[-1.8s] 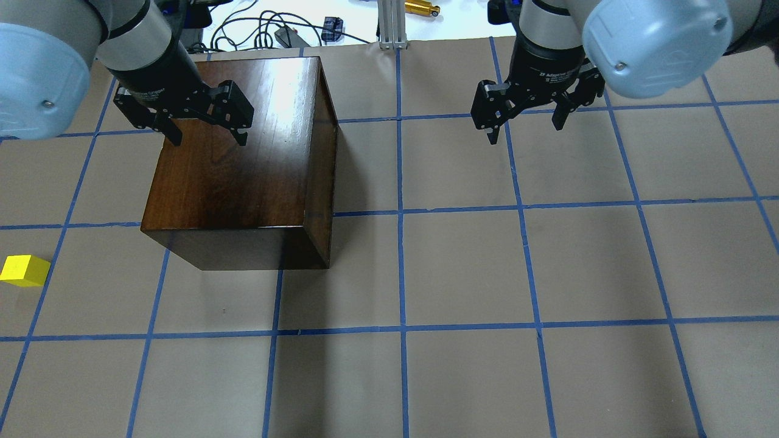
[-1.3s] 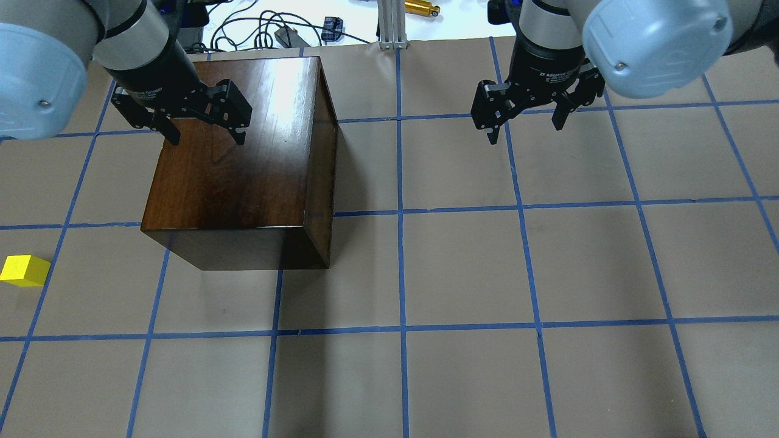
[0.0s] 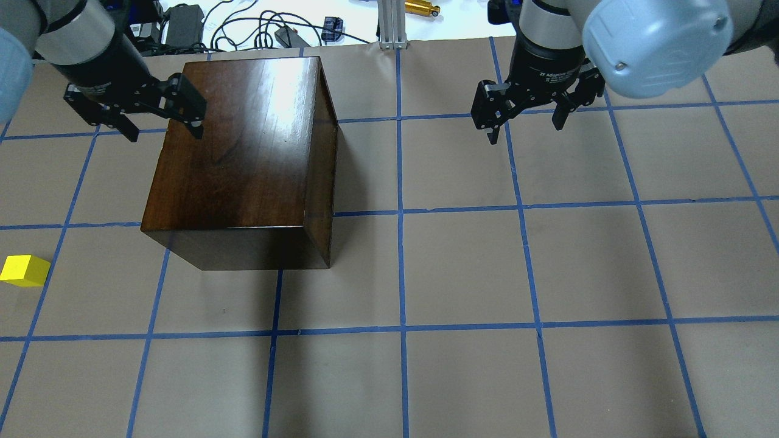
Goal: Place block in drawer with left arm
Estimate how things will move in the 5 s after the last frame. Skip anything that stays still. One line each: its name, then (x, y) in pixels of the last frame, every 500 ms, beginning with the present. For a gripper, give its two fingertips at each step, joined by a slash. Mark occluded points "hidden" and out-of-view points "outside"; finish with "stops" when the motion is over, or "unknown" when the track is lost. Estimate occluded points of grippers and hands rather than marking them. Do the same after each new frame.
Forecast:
robot's left gripper: (141, 137)/(200, 133) (28, 149)/(90, 140) outside/(35, 155) (6, 162)/(56, 154) (71, 164)/(108, 152) (116, 161)/(145, 148) (140, 158)/(166, 144) (152, 164)/(177, 151) (159, 169)/(183, 157) (152, 170)/(177, 158) (131, 177)/(157, 165)

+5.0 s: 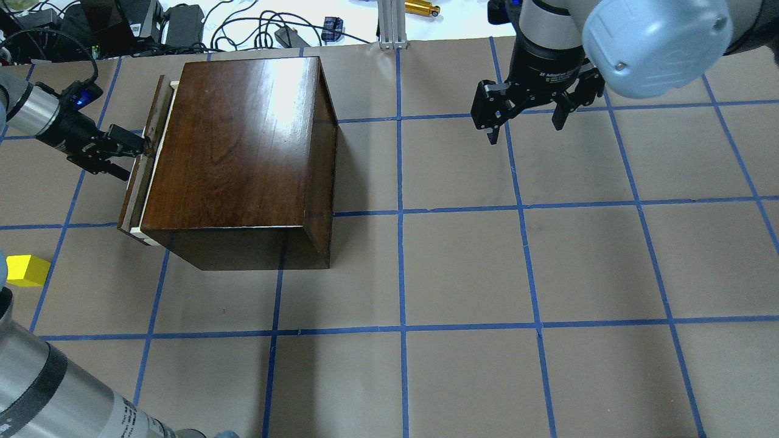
wooden drawer: (203, 162) (187, 163) (171, 164) (162, 164) (155, 165) stops
robot's left gripper: (132, 177)/(158, 165) (115, 182)/(141, 169) (99, 187)/(125, 173) (88, 189)/(114, 175) (77, 191)/(103, 176) (55, 182)/(84, 168) outside/(37, 155) outside/(45, 157) (84, 151)/(141, 137) (154, 135)/(212, 124) (168, 122)/(225, 117)

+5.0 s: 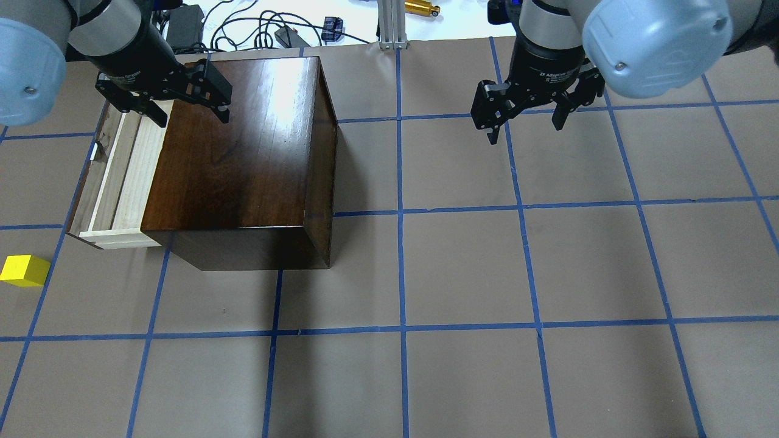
robot's left gripper: (168, 122)/(225, 117) (167, 126)/(225, 122) (159, 128)/(219, 125) (142, 126)/(201, 126) (69, 134)/(122, 143) outside/(24, 181) outside outside (7, 239)/outside (25, 251)/(13, 293) (37, 256)/(25, 296)

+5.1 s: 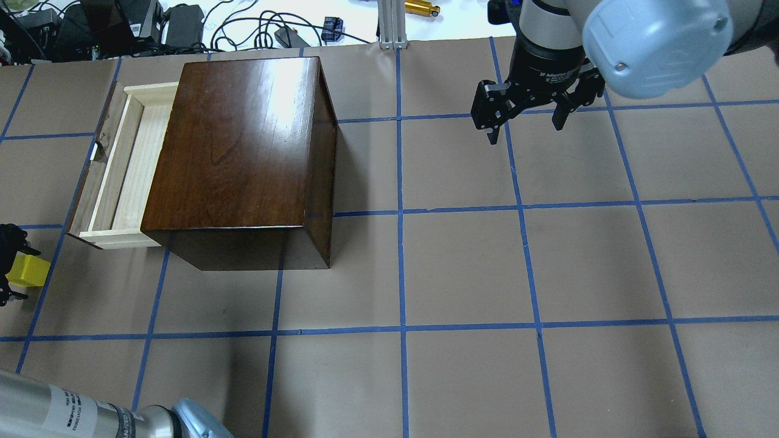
yellow block: (26, 270) (27, 271) (27, 271) (27, 271) hidden hidden (45, 132) (107, 134) (140, 161) stops
robot's left gripper: (39, 257)/(28, 297) (41, 262)/(33, 293) (41, 266)/(35, 289) (40, 265)/(33, 288) (9, 238)/(2, 263) outside (67, 126)/(59, 151) (124, 140)/(118, 163) (152, 159)/(146, 182) (146, 150)/(140, 182) (120, 142)/(111, 186)

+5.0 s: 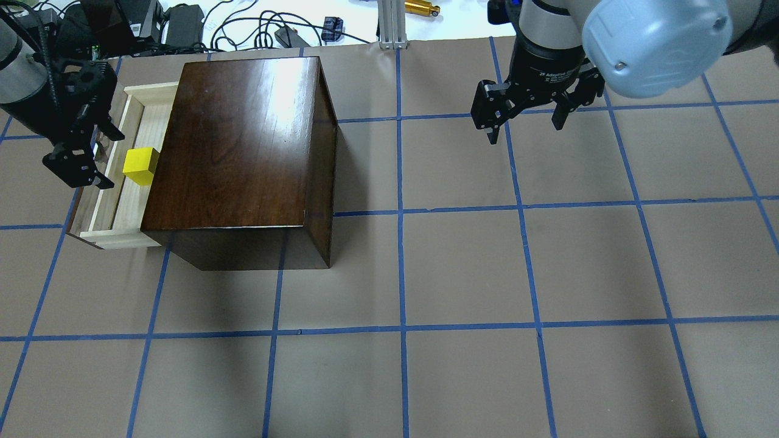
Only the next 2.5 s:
robot's left gripper: (121, 142)/(112, 186) (89, 142)/(101, 185) (113, 134)/(159, 157) (168, 143)/(229, 146) (190, 149)/(252, 148) (191, 150)/(253, 149)

